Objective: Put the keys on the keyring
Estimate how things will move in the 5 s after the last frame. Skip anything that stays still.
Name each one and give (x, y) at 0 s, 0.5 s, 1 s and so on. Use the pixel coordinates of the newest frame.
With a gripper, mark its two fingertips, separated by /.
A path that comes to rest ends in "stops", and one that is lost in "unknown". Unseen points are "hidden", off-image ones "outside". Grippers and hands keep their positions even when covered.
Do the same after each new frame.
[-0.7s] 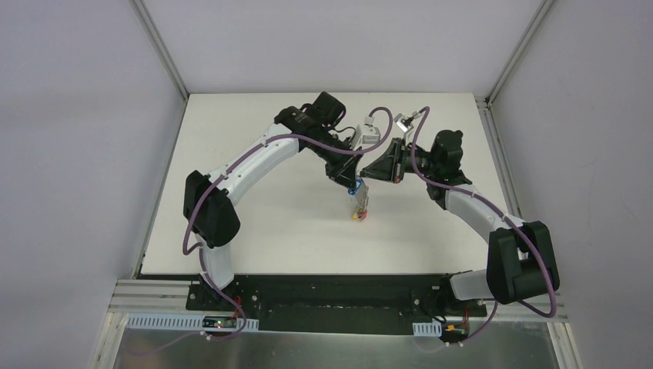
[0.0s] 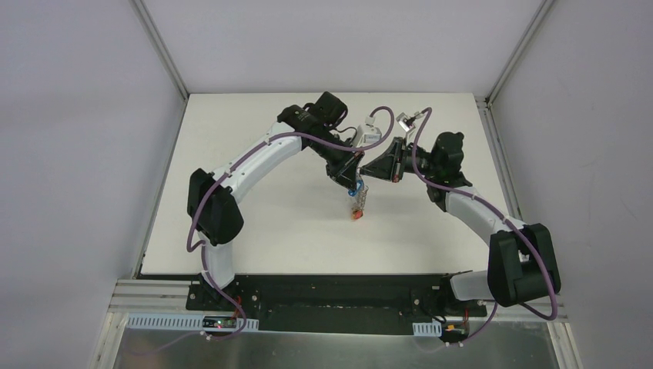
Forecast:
metal keyring with red handle: (360, 196) (359, 194) (358, 193) (346, 195) (328, 203) (322, 211) stops
key with blue tag: (355, 188) (352, 185) (349, 182) (337, 183) (311, 197) (295, 223) (298, 230) (302, 237) stops
key with red tag: (357, 215) (358, 218) (356, 221) (350, 223) stops
key with yellow tag: (355, 214) (351, 217) (348, 219) (340, 215) (328, 206) (346, 200) stops
key with black tag: (360, 211) (360, 213) (359, 215) (354, 215) stops
robot's left gripper: (358, 190)/(358, 190) (356, 187)/(356, 187) (351, 183)/(351, 183) (344, 180)/(344, 181) (313, 200)/(313, 200) (299, 226)/(299, 226) (297, 231)/(298, 232) (291, 229)/(295, 233) (274, 185)/(288, 203) (231, 158)/(260, 172) (223, 160)/(254, 169)
robot's right gripper: (359, 170)/(359, 170) (359, 172)/(359, 172) (360, 174)/(360, 174) (361, 176)/(362, 174) (368, 171)/(369, 167) (371, 168)/(373, 164) (375, 165)/(377, 162) (378, 163)/(380, 160) (384, 158)/(397, 148) (398, 161)/(420, 153) (401, 163)/(423, 156)

